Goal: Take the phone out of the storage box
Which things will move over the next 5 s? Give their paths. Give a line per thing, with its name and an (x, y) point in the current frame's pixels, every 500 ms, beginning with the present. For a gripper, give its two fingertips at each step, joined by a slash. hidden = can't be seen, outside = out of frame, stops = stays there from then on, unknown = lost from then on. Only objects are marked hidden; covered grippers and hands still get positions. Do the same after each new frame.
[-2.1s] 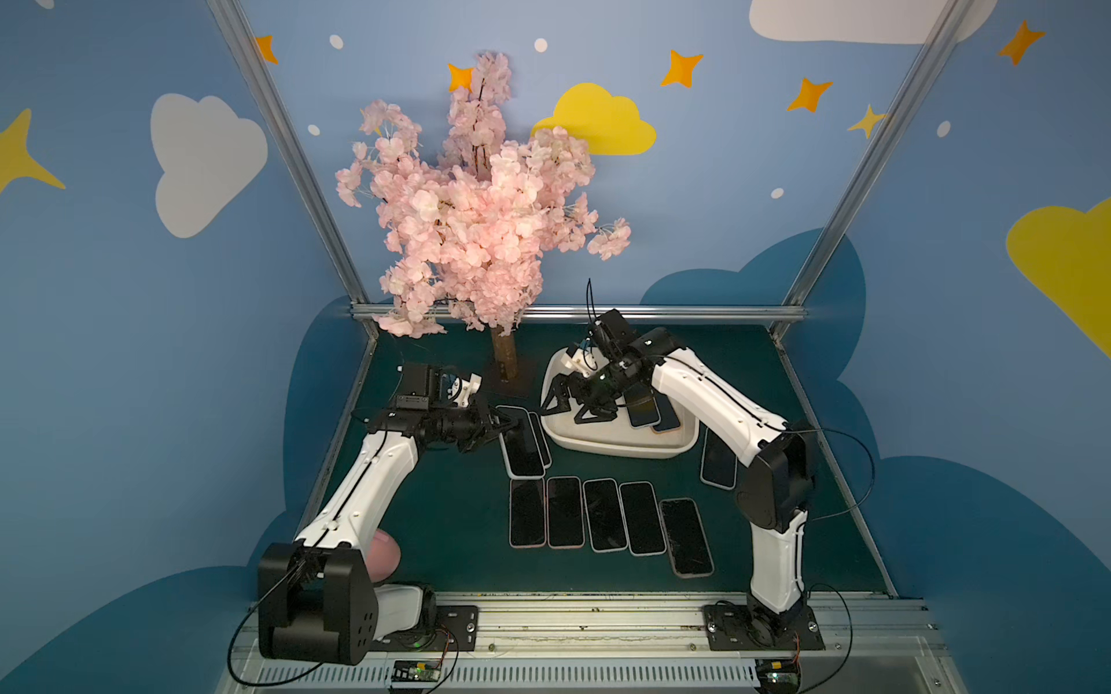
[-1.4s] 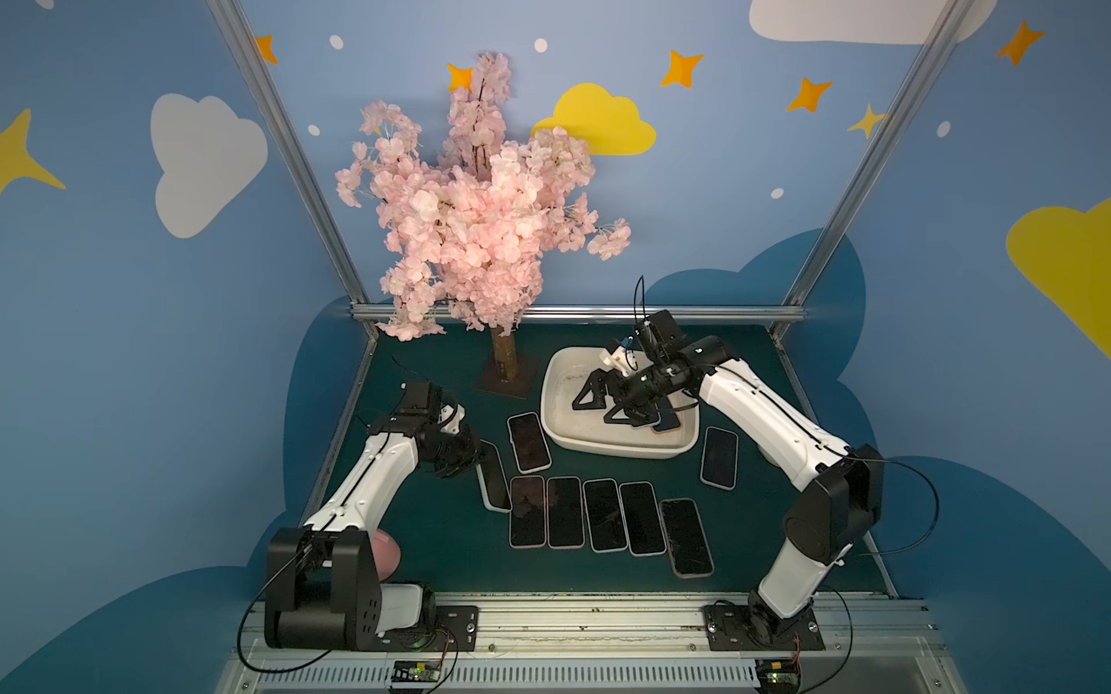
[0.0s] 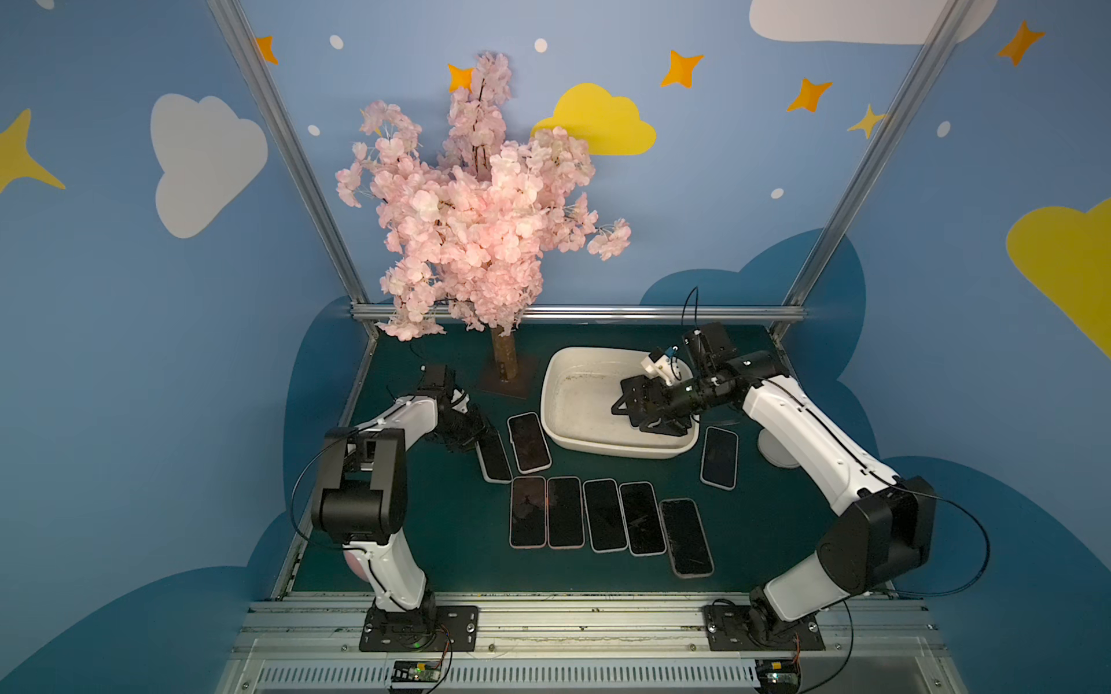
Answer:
left gripper: (490, 430)/(483, 439) (491, 435)/(481, 448) (499, 443)/(487, 461) (507, 450)/(493, 474) (512, 455)/(497, 483) (512, 456)/(497, 484) (512, 456)/(497, 484) (512, 456)/(497, 485) (512, 457)/(497, 486) (512, 457)/(497, 487) (522, 449)/(506, 478)
right gripper: (611, 411)/(639, 429) (616, 416)/(647, 432) (616, 416)/(651, 425) (616, 415)/(654, 417) (616, 415)/(656, 413) (612, 415)/(653, 414) (604, 418)/(646, 415) (598, 420)/(641, 416) (602, 418)/(642, 414) stops

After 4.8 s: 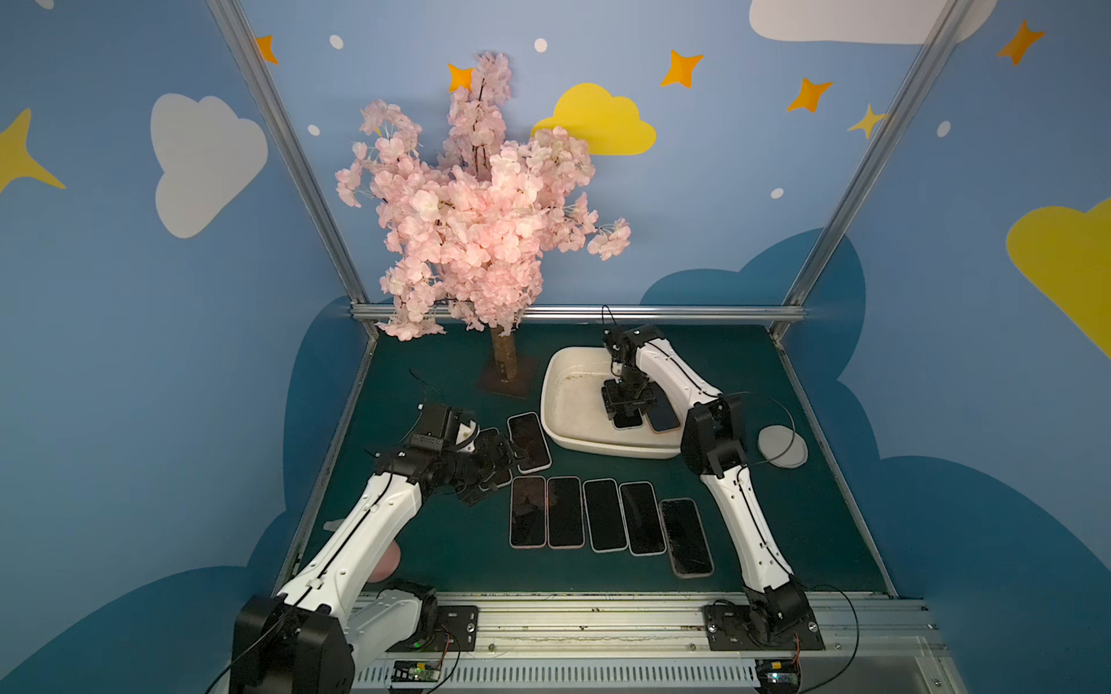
black phone in pale blue case: (625, 406) (623, 400) (618, 382) (611, 408) (608, 416) (589, 434) (541, 469) (509, 499) (477, 529) (474, 524) (479, 519)
left gripper: (512, 458)/(497, 488) (537, 434)/(521, 463) (564, 392)/(547, 423) (601, 376)/(585, 403) (595, 392)/(585, 404) (581, 406)/(576, 415) (532, 441)/(529, 449) (504, 466)/(499, 473) (476, 491)/(469, 496) stops
right gripper: (609, 415)/(642, 409) (608, 406)/(639, 401) (604, 394)/(635, 390) (595, 420)/(628, 416) (592, 430)/(625, 427) (589, 429)/(626, 431) (610, 415)/(648, 427) (606, 417)/(640, 431) stops

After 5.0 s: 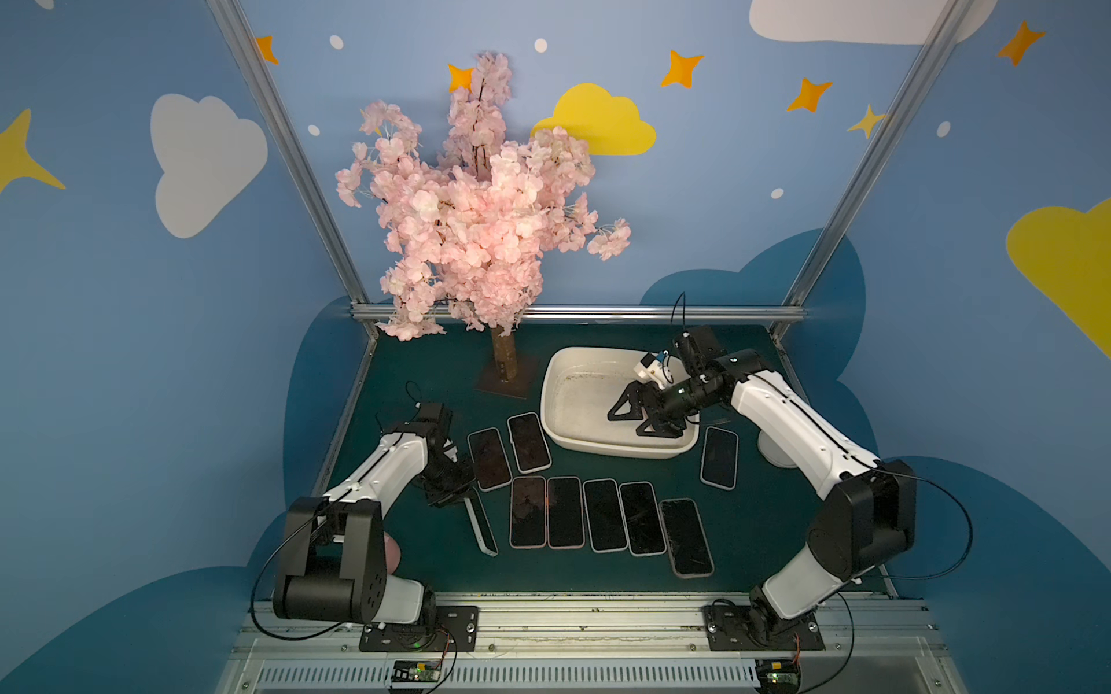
black phone in pink case: (660, 409) (660, 409) (660, 409) (660, 409) (660, 409) (660, 409) (655, 411) (647, 413) (641, 410) (639, 398) (636, 398)
left gripper: (474, 486)/(467, 491) (478, 479)/(471, 485) (480, 473)/(468, 485) (482, 464)/(461, 489) (488, 459)/(468, 491) (497, 465)/(481, 496) (500, 461)/(485, 494) (501, 460)/(486, 493) (504, 456)/(488, 488) (509, 446)/(494, 475) (516, 439)/(500, 468)
right gripper: (608, 418)/(635, 434) (608, 420)/(636, 435) (614, 417)/(646, 431) (628, 409)/(666, 416) (635, 410)/(678, 407) (637, 410)/(678, 403) (635, 413)/(673, 405) (629, 418)/(666, 409) (625, 416)/(660, 409) (625, 402)/(657, 404) (625, 400)/(655, 408)

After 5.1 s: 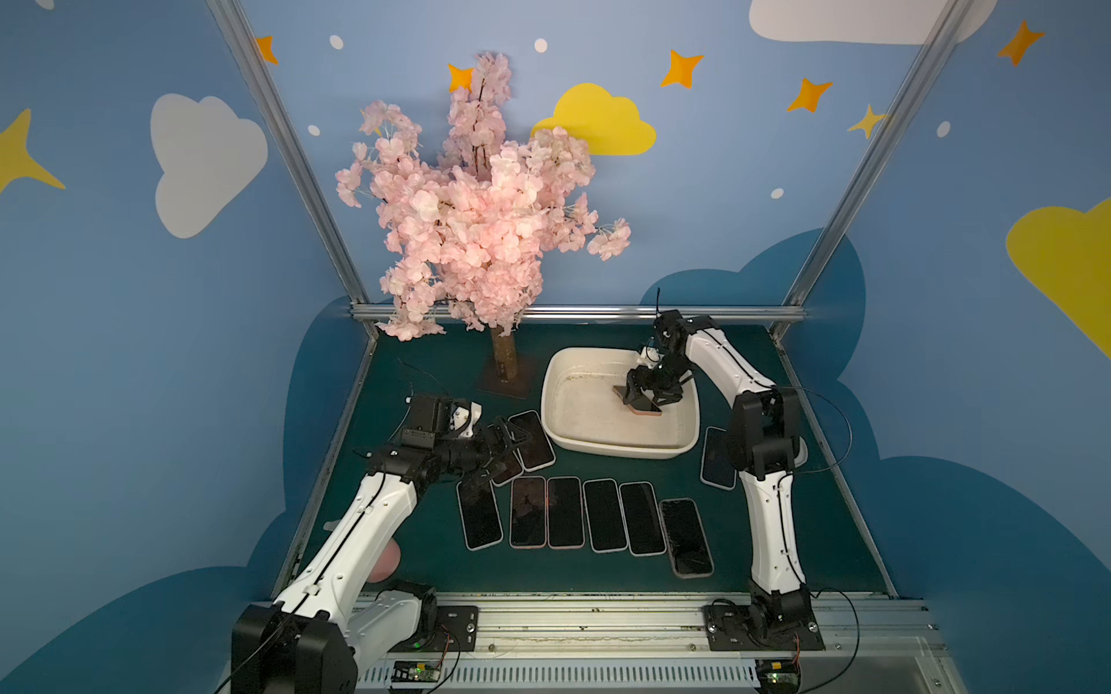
black phone in pink case: (635, 399) (628, 396) (628, 388) (627, 393) (620, 404) (602, 418) (566, 447) (495, 463) (470, 456) (458, 445) (460, 438)
left gripper: (517, 437)/(502, 467) (528, 432)/(512, 462) (594, 393)/(569, 424) (619, 372)/(594, 402) (616, 386)/(603, 399) (598, 398)/(591, 408) (563, 426)/(554, 435) (493, 439)/(484, 446) (467, 433)/(459, 440) (455, 423)/(448, 429) (457, 417)/(450, 424)
right gripper: (625, 401)/(654, 409) (618, 396)/(646, 406) (619, 387)/(644, 399) (617, 390)/(638, 402) (610, 400)/(631, 412) (613, 396)/(636, 413) (619, 391)/(641, 409) (621, 397)/(642, 413) (623, 404)/(645, 421) (624, 411)/(648, 428) (629, 417)/(655, 433)

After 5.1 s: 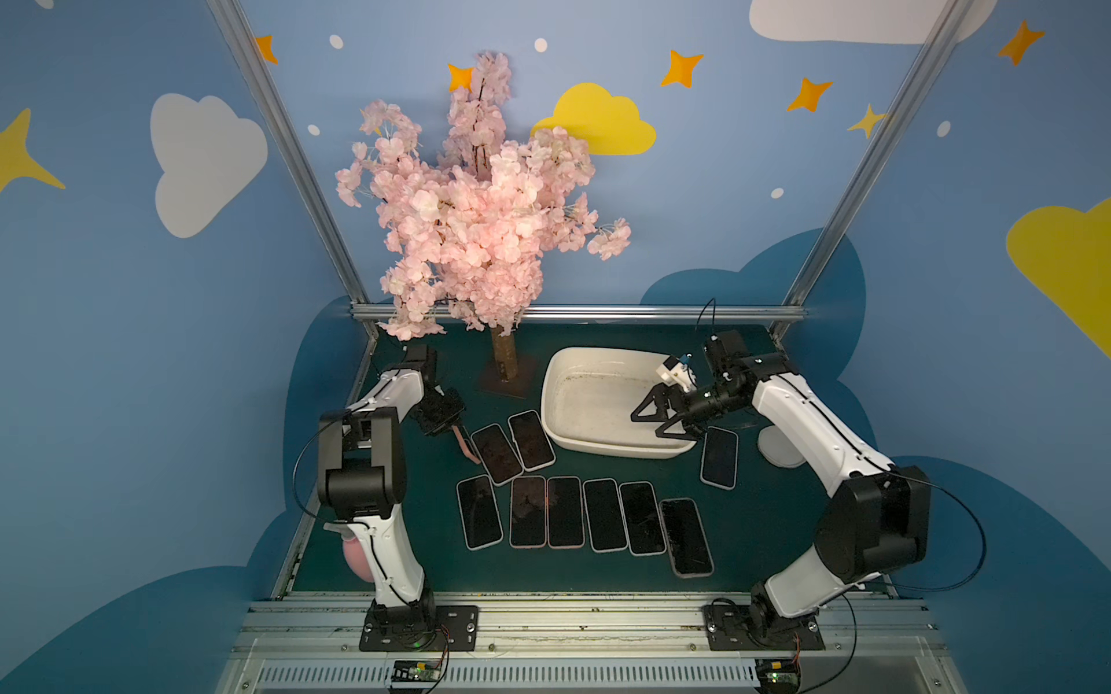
left gripper: (458, 416)/(451, 423) (458, 417)/(451, 425) (455, 419)/(444, 434) (449, 416)/(429, 444) (448, 425)/(426, 452) (458, 447)/(439, 469) (476, 453)/(460, 472) (465, 439)/(454, 458) (468, 435)/(460, 455) stops
right gripper: (630, 418)/(656, 434) (628, 421)/(654, 437) (621, 427)/(647, 442) (624, 417)/(653, 429) (641, 398)/(667, 411) (668, 414)/(685, 430) (710, 455)/(719, 463) (713, 448)/(720, 458) (711, 443)/(717, 455) stops

